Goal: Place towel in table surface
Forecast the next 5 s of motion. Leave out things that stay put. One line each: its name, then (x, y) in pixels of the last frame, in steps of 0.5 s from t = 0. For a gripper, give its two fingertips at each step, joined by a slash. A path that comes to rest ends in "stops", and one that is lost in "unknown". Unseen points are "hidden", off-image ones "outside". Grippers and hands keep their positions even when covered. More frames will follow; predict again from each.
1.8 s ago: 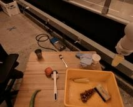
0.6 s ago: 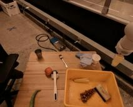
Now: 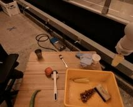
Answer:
robot's right gripper: (113, 65)/(116, 49) (111, 65)/(112, 49) (105, 66)/(104, 50) (99, 65)/(98, 51) (94, 65)/(92, 51) (90, 66)/(88, 53) (90, 66)/(88, 53) (89, 66)/(87, 54) (87, 67)/(85, 55) (85, 68)/(83, 57) (84, 67)/(82, 60)

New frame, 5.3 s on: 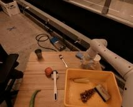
light blue towel: (86, 62) (86, 60) (84, 57) (78, 57) (72, 59) (61, 59) (53, 59) (52, 57) (51, 56) (50, 56) (48, 57)
robot's right gripper: (83, 65)/(83, 62) (83, 60)/(83, 60) (81, 58)/(81, 58) (75, 59)/(75, 58) (70, 61)/(70, 60) (60, 61)/(59, 60) (51, 61)/(51, 60) (51, 61)/(51, 60) (51, 58)/(50, 57) (48, 60)/(46, 56) (48, 64)/(44, 55)

